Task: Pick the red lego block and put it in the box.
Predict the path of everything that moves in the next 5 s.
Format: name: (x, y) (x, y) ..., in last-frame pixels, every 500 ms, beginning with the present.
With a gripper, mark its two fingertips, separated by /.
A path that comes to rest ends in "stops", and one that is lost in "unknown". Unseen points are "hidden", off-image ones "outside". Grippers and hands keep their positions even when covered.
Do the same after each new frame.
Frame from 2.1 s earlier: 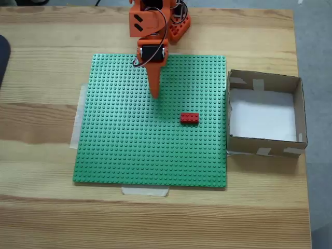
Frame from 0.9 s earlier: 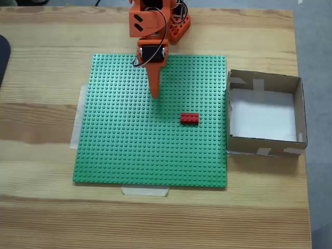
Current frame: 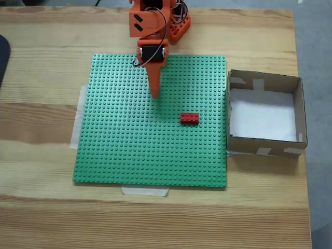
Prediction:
orange robot gripper: (155, 98)/(155, 96) (155, 98)/(155, 96) (155, 98)/(155, 96) (155, 98)/(155, 96) (155, 96)/(155, 94) (156, 92)/(156, 90) (165, 91)/(165, 89) (181, 98)/(180, 95) (192, 105)/(191, 101) (188, 112)/(187, 105) (188, 120)/(187, 107)

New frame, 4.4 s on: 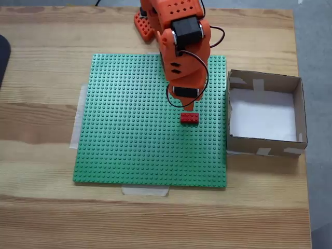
red lego block: (189, 118) (189, 118) (189, 118) (189, 118) (189, 118) (189, 119) (190, 119) (190, 119) (191, 117) (205, 113) (218, 108)
orange robot gripper: (188, 110)/(187, 105) (188, 118)/(187, 107) (187, 126)/(186, 109) (190, 130)/(188, 112) (191, 132)/(189, 114) (191, 131)/(189, 115) (191, 125)/(190, 116) (190, 125)/(189, 115) (192, 123)/(190, 114) (206, 118)/(204, 109) (220, 113)/(217, 104)

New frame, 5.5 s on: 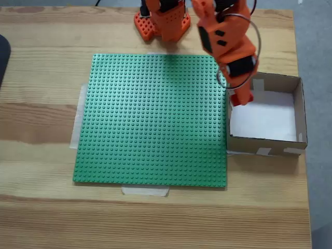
red lego block: (242, 98) (259, 97) (266, 99) (267, 99) (268, 99) (268, 99) (261, 117) (259, 121) stops
orange robot gripper: (244, 104)/(240, 94) (262, 101)/(257, 93) (269, 103)/(264, 95) (270, 104)/(265, 95) (271, 104)/(266, 96) (271, 104)/(266, 96) (272, 107)/(265, 95) (265, 99)/(258, 89) (236, 95)/(231, 86) (202, 92)/(199, 85) (169, 93)/(168, 87)

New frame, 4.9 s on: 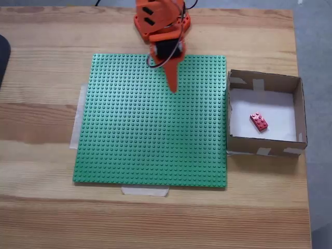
orange robot gripper: (174, 93)/(173, 87) (149, 93)/(150, 89) (152, 93)/(153, 90) (153, 95)/(153, 92) stops

